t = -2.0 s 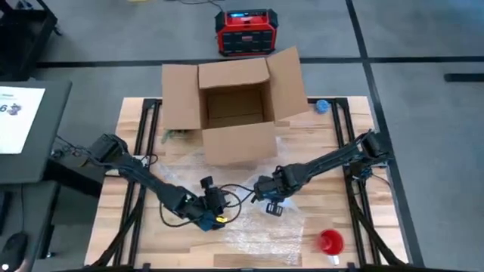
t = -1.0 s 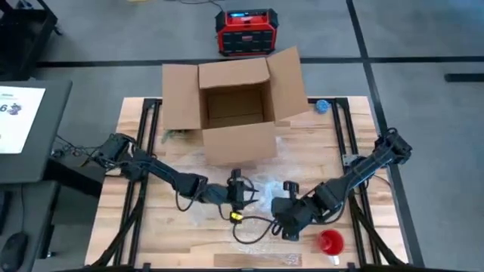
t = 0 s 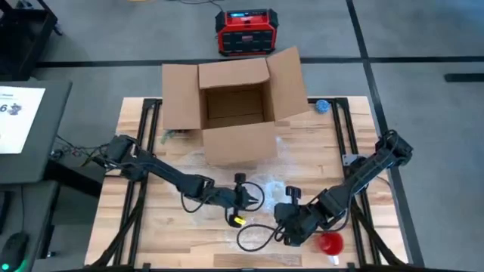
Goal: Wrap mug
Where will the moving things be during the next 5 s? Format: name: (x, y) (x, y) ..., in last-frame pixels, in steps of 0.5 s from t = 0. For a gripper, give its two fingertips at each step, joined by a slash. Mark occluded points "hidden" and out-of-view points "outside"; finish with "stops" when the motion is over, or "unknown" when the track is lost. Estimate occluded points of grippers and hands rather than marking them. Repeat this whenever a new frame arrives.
left gripper: (259, 199)/(259, 202) (242, 199)/(242, 202) (250, 200)/(250, 203) (266, 201)/(266, 204) (268, 198)/(268, 200) (264, 202)/(264, 205) (259, 202)/(259, 204) (259, 202)/(259, 204) (258, 202)/(258, 205) (257, 202)/(257, 204) (258, 198)/(258, 201)
right gripper: (276, 211)/(276, 214) (277, 211)/(277, 214) (276, 211)/(276, 214) (274, 208)/(275, 211) (268, 195)/(269, 198) (268, 190)/(269, 193) (268, 188)/(269, 191) (268, 187)/(269, 190) (266, 188)/(267, 191) (283, 207)/(284, 210) (280, 204)/(280, 207)

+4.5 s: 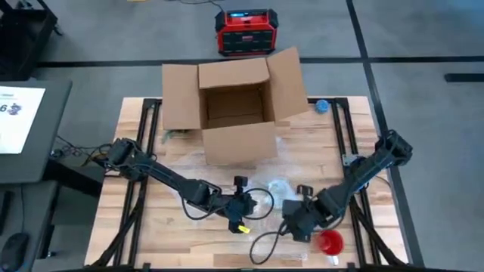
left gripper: (257, 202)/(257, 204) (258, 198)/(258, 201) (259, 195)/(259, 197) (261, 194)/(261, 196) (262, 196)/(262, 198) (261, 197)/(261, 199) (260, 198)/(260, 200) (260, 198)/(260, 200) (258, 195)/(258, 197) (250, 188)/(251, 191) (245, 187)/(247, 189)
right gripper: (283, 207)/(284, 210) (280, 204)/(280, 207) (277, 200)/(277, 203) (273, 196)/(273, 199) (265, 194)/(266, 197) (267, 195)/(268, 198) (269, 189)/(270, 193) (271, 189)/(272, 192) (273, 194)/(274, 197) (273, 192)/(274, 195) (274, 188)/(275, 191)

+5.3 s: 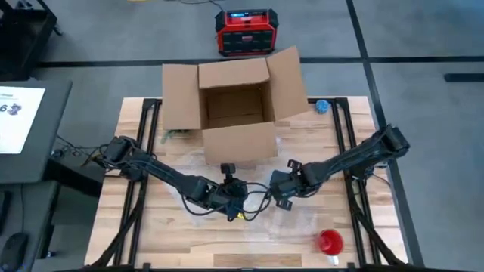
light blue mug: hidden hidden (284, 183) (284, 183) (284, 183) (284, 183) (284, 183) (284, 183) (283, 185) (289, 179) (293, 177)
bubble wrap sheet: (247, 196) (246, 195) (247, 194) (247, 194) (247, 194) (247, 194) (247, 194) (247, 194) (245, 190) stops
left gripper: (245, 187)/(247, 189) (245, 187)/(247, 189) (245, 187)/(247, 190) (246, 182)/(247, 184) (226, 172)/(226, 174) (224, 173)/(224, 175) (223, 173)/(223, 175) (223, 173)/(223, 175) (225, 176)/(225, 178) (228, 187)/(228, 189) (243, 201)/(243, 203)
right gripper: (272, 187)/(273, 190) (275, 185)/(276, 188) (287, 181)/(287, 191) (295, 187)/(293, 199) (290, 206)/(290, 220) (278, 232)/(283, 246) (278, 242)/(281, 255) (273, 233)/(275, 240) (281, 205)/(281, 209) (279, 196)/(279, 199) (277, 199)/(277, 202)

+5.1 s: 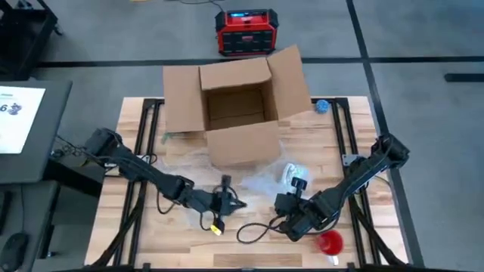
left gripper: (247, 204)/(247, 206) (247, 227)/(247, 229) (244, 229)/(244, 231) (242, 230)/(241, 232) (245, 227)/(244, 230) (250, 220)/(249, 222) (254, 203)/(254, 206) (253, 200)/(253, 203) (253, 211)/(252, 214) (244, 209)/(244, 212) (244, 209)/(244, 212)
right gripper: (277, 200)/(277, 203) (277, 211)/(277, 214) (293, 172)/(294, 175) (295, 142)/(298, 150) (290, 147)/(295, 156) (288, 159)/(291, 167) (278, 168)/(282, 174) (273, 172)/(277, 178) (270, 178)/(272, 183) (266, 186)/(268, 189) (276, 189)/(278, 194)

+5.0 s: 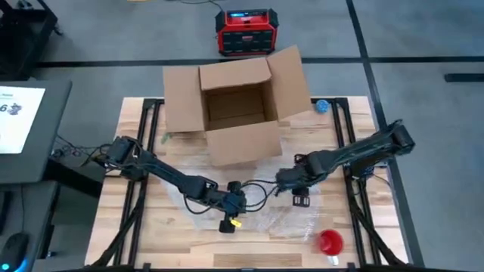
light blue mug: hidden (296, 178) (296, 178) (296, 178) (296, 178) (296, 178) (296, 178) (294, 181) (293, 187) (292, 194) (293, 196)
left gripper: (244, 209)/(244, 212) (247, 210)/(246, 213) (248, 212)/(247, 215) (248, 213)/(247, 215) (248, 213)/(247, 215) (248, 213)/(247, 215) (248, 213)/(247, 215) (249, 214)/(248, 217) (257, 212)/(257, 215) (275, 209)/(274, 212) (283, 209)/(282, 215)
right gripper: (276, 189)/(278, 194) (287, 206)/(288, 220) (279, 231)/(280, 244) (270, 239)/(272, 247) (269, 238)/(270, 242) (270, 236)/(271, 239) (274, 228)/(274, 231) (276, 225)/(277, 228) (280, 228)/(281, 231) (285, 234)/(286, 237) (286, 236)/(287, 239)

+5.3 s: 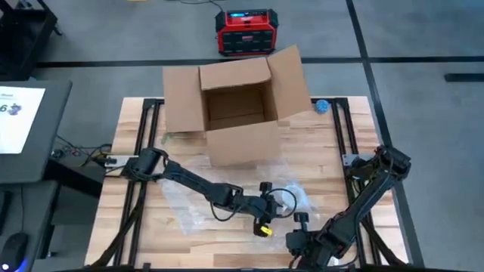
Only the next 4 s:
light blue mug: (293, 197) (294, 195) (294, 196) (293, 200) (292, 199) (290, 199) (286, 203) (273, 208) (265, 212)
bubble wrap sheet: (241, 198) (241, 198) (241, 198) (240, 198) (239, 196) (238, 194) (236, 193) (233, 193) (232, 193)
left gripper: (283, 206)/(281, 217) (282, 200)/(283, 211) (280, 200)/(283, 211) (279, 205)/(281, 214) (278, 201)/(280, 209) (276, 197)/(279, 203) (275, 197)/(276, 204) (272, 202)/(273, 209) (269, 207)/(270, 214)

